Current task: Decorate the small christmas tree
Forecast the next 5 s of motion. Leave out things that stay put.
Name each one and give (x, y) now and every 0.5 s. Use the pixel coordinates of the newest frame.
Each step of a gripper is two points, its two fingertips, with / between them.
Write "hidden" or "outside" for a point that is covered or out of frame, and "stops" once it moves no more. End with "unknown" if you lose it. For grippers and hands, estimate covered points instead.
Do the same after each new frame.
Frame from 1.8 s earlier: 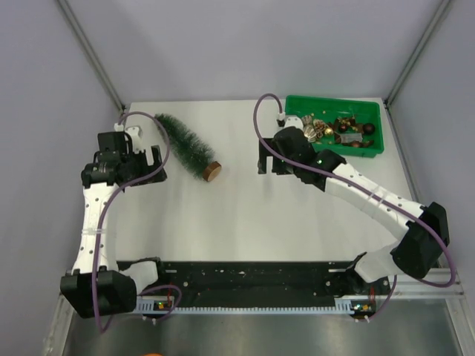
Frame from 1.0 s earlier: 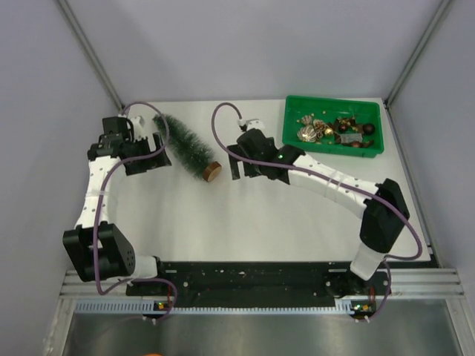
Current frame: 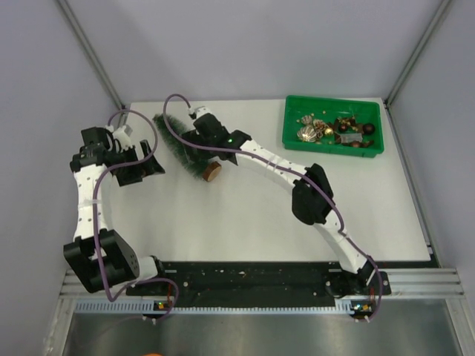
small green christmas tree: (188, 148) (187, 148) (214, 168) (231, 180) (232, 180) (233, 180) (229, 174) (226, 165) (224, 158) (229, 160) (232, 160)
robot's left gripper: (142, 179)/(163, 171) (140, 182)/(162, 175) (137, 185)/(161, 179) (137, 189)/(161, 183) (136, 189)/(160, 184) (135, 191)/(160, 186) stops
robot's right gripper: (188, 158)/(209, 149) (187, 158)/(196, 154) (220, 177)/(222, 176) (225, 194)/(247, 185) (203, 149)/(227, 141) (216, 161)/(230, 155) (220, 155)/(220, 155) (215, 147)/(215, 147) (226, 161)/(226, 161) (231, 181)/(242, 179) (236, 179)/(258, 175)

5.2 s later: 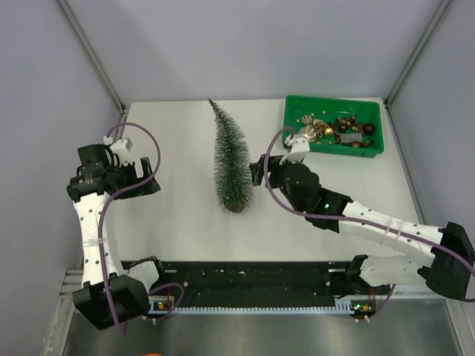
green tray of ornaments: (333, 125) (333, 125) (333, 125) (333, 127) (330, 143) (318, 162) stops
wire string lights with clear battery box: (350, 138) (350, 138) hidden hidden hidden hidden hidden (337, 175) stops
robot's right gripper: (252, 164)/(274, 161) (308, 138)/(328, 146) (337, 137)/(355, 147) (339, 144)/(356, 154) (340, 161)/(354, 169) (327, 183)/(337, 192) (320, 149)/(334, 162) (282, 137)/(296, 136) (287, 148)/(297, 146) (292, 145)/(302, 143) (293, 146)/(298, 145)

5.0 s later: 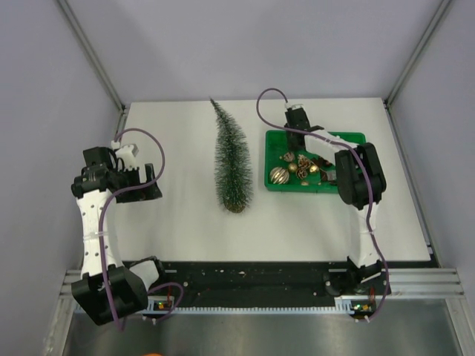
wire string lights with clear battery box: (337, 175) (337, 175) (337, 175) hidden hidden (335, 174) (327, 168) (319, 163) (319, 165) (315, 173) (309, 177)
robot's left gripper: (135, 198)/(160, 195) (135, 198)/(160, 195) (135, 198)/(161, 195) (137, 198)/(162, 195) (137, 198)/(162, 195) (136, 198)/(161, 196) (134, 195)/(160, 193) (133, 157)/(163, 168) (175, 132)/(192, 157) (241, 119)/(260, 140) (283, 133)/(298, 160)
robot's right gripper: (293, 146)/(298, 145) (297, 140)/(297, 140) (307, 120)/(326, 123) (330, 163)/(350, 168) (333, 159)/(349, 161) (335, 152)/(335, 152) (325, 78)/(325, 78) (337, 23)/(337, 23) (349, 30)/(349, 30) (363, 18)/(363, 18) (393, 25)/(393, 25)

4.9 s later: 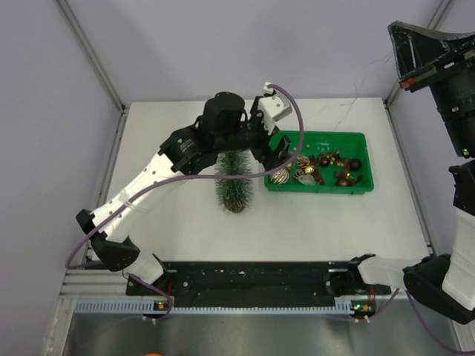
wire string lights with clear battery box: (309, 177) (308, 178) (309, 178) (310, 179) (312, 181) (313, 195) (302, 154) (289, 119) (286, 115) (275, 113) (277, 124)
robot's left gripper: (277, 130)/(294, 156) (295, 136)/(306, 166) (321, 148)/(327, 178) (339, 148)/(342, 166) (342, 149)/(342, 149) (338, 127)/(338, 127) (322, 81)/(322, 81) (309, 58)/(309, 58) (306, 53)/(306, 53) (290, 15)/(290, 15) (287, 6)/(287, 6)
robot's right gripper: (391, 21)/(391, 21) (392, 53)/(392, 53) (401, 67)/(401, 67) (399, 76)/(399, 76) (398, 100)/(407, 95) (384, 115)/(415, 108) (397, 115)/(427, 111) (355, 119)/(392, 113) (343, 128)/(378, 123) (388, 126)/(430, 125) (358, 144)/(395, 139)

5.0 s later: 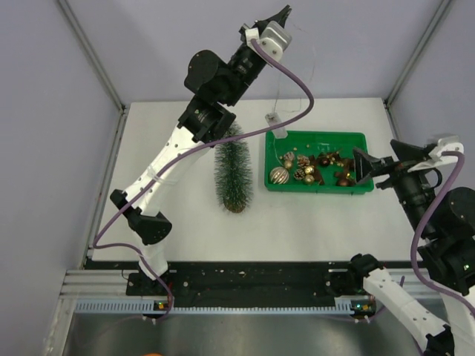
wire string lights with clear battery box: (277, 125) (275, 108) (278, 120) (273, 113) (277, 115) (276, 122) (270, 128) (271, 117) (273, 118) (258, 109) (221, 113)
robot's left gripper: (286, 6)/(286, 6) (287, 7)/(287, 7) (287, 8)/(287, 8) (287, 7)/(287, 7) (287, 8)/(287, 8) (286, 7)/(286, 7) (285, 7)/(285, 7) (285, 7)/(285, 7) (284, 7)/(284, 7) outside (207, 4)/(207, 4)
robot's right gripper: (353, 145)/(389, 138) (299, 149)/(321, 133) (292, 146)/(310, 133) (289, 162)/(297, 155) (292, 165)/(307, 155) (310, 160)/(331, 157) (316, 160)/(338, 154) (301, 175)/(317, 160) (294, 167)/(301, 162) (308, 136)/(308, 136) (328, 96)/(328, 96)

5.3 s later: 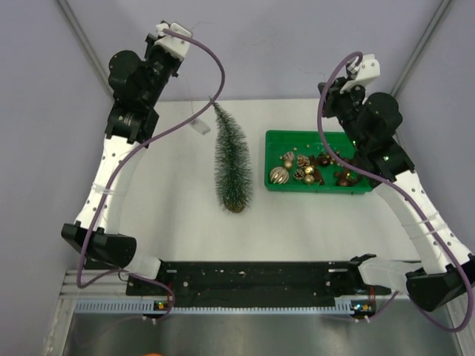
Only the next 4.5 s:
wire string lights with clear battery box: (199, 125) (189, 168) (188, 185) (191, 195) (190, 200) stops
robot's left gripper: (178, 33)/(178, 33) (177, 105)/(177, 105) (169, 128)/(169, 128) (173, 138)/(173, 138) (176, 138)/(176, 138) (185, 136)/(185, 136) (188, 123)/(188, 123) (184, 121)/(206, 130) (178, 128)/(201, 142) (167, 134)/(193, 152)
robot's right gripper: (320, 83)/(320, 83) (299, 76)/(299, 76) (293, 79)/(293, 79) (291, 80)/(291, 80) (290, 78)/(290, 78) (288, 77)/(288, 77) (281, 80)/(281, 80) (277, 89)/(277, 89) (303, 95)/(303, 95) (325, 115)/(325, 115)

